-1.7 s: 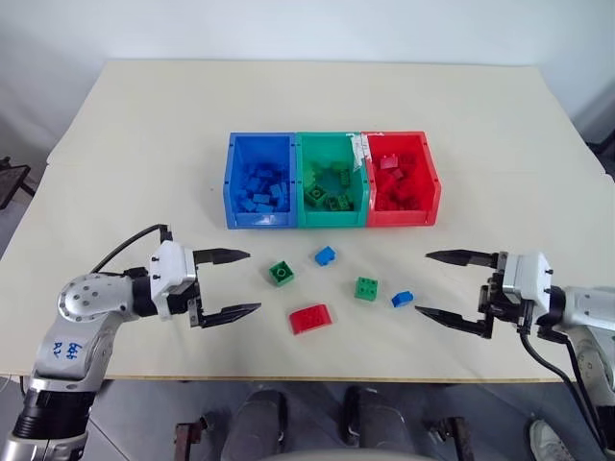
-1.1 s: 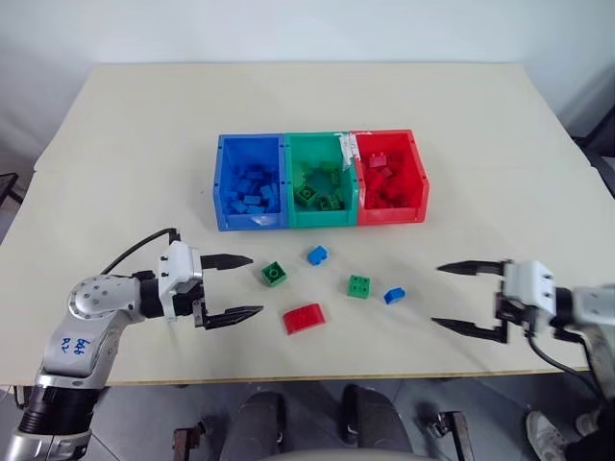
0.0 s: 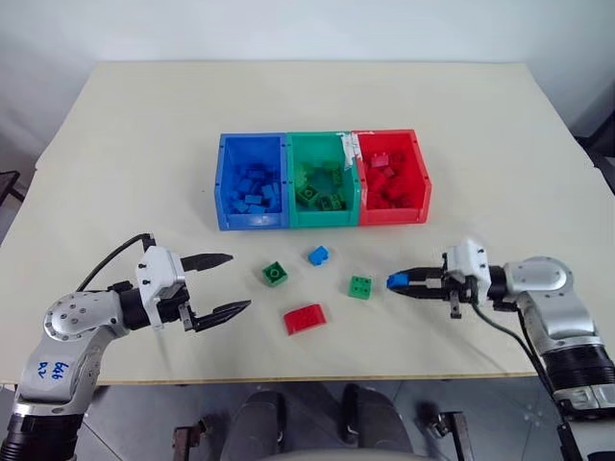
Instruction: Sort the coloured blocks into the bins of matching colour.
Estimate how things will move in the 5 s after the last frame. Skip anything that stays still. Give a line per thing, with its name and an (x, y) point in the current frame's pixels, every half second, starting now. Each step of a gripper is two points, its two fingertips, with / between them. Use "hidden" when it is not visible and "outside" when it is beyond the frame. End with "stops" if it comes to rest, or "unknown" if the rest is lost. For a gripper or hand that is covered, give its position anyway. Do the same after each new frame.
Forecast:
small blue block: (398, 280) (287, 186) (233, 173) (231, 176) (233, 177) (235, 177) (236, 176) (235, 176) (228, 178) stops
small blue block: (318, 255) (309, 255) (299, 255) (300, 255) (302, 255) (303, 255) (304, 255) (304, 256) (282, 219) (237, 193) (214, 205)
green square block: (360, 287) (352, 285) (342, 284) stops
green square block: (275, 274) (265, 275) (256, 277) (257, 278) (258, 276) (259, 276) (260, 276) (259, 276) stops
red curved block: (305, 319) (297, 320) (289, 321) stops
left gripper: (234, 257)/(252, 302) (197, 261)/(225, 294) (191, 261)/(223, 291) (210, 250)/(240, 283) (228, 248)/(251, 285) (222, 252)/(244, 289) (212, 257)/(237, 293) (210, 258)/(237, 293) (210, 255)/(238, 291) (191, 258)/(223, 286) (185, 252)/(220, 279)
right gripper: (390, 275)/(388, 288) (286, 182)/(278, 197) (239, 160)/(225, 182) (303, 176)/(289, 217) (415, 229)/(396, 269) (392, 226)/(379, 270) (325, 232)/(315, 272) (300, 243)/(293, 270) (285, 206)/(276, 230) (244, 174)/(231, 202) (253, 157)/(240, 200)

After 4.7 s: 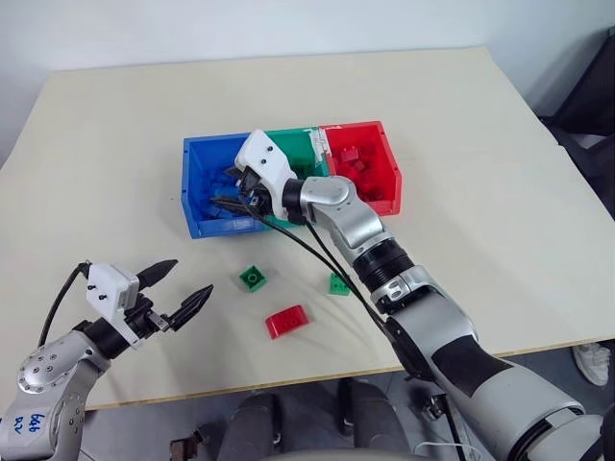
small blue block: (217, 193) (213, 209) (211, 211) (211, 211) (219, 209) (212, 210) (209, 211) stops
green square block: (339, 283) (343, 284) (341, 283) (340, 283) (348, 279) (342, 255) (294, 178) (296, 198) (294, 205) stops
left gripper: (178, 260)/(213, 284) (197, 250)/(228, 281) (234, 257)/(252, 301) (223, 265)/(240, 309) (208, 280)/(229, 323) (211, 267)/(236, 308) (198, 258)/(232, 290) (208, 263)/(236, 299) (210, 264)/(232, 306) (181, 282)/(209, 318) (157, 297)/(194, 326)
right gripper: (224, 171)/(209, 200) (292, 170)/(279, 217) (411, 241)/(399, 286) (415, 248)/(406, 293) (342, 266)/(343, 304) (336, 245)/(332, 268) (292, 164)/(282, 187) (365, 202)/(351, 242) (402, 225)/(391, 270) (329, 236)/(326, 281) (254, 259)/(261, 300)

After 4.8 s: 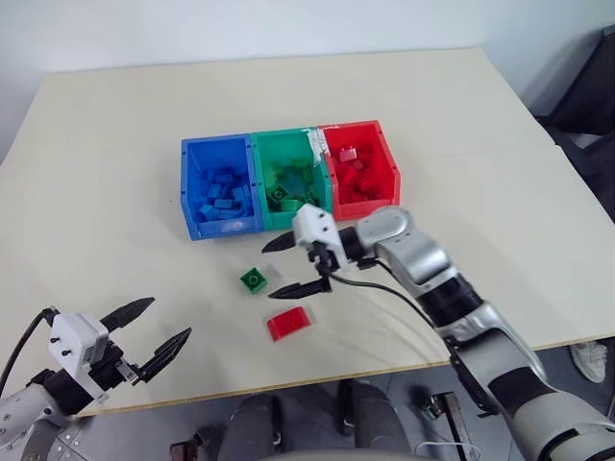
green square block: (253, 280) (252, 281) (269, 228) (287, 174) (298, 168) stops
red curved block: (287, 324) (286, 324) (284, 325) (282, 325) (286, 324) (288, 323) (286, 322) (289, 322) (291, 304) (316, 212) (352, 161)
left gripper: (155, 299)/(191, 327) (160, 294)/(198, 324) (177, 270)/(214, 301) (194, 246)/(229, 278) (218, 244)/(248, 280) (246, 247)/(267, 288) (238, 257)/(257, 298) (189, 291)/(215, 328) (199, 290)/(223, 332) (209, 258)/(235, 299) (220, 238)/(252, 274)
right gripper: (261, 252)/(268, 296) (243, 270)/(251, 306) (262, 214)/(261, 245) (282, 159)/(272, 183) (346, 190)/(335, 223) (423, 232)/(410, 273) (407, 242)/(399, 288) (302, 292)/(316, 337) (298, 285)/(303, 312) (334, 205)/(332, 228) (374, 147)/(354, 179)

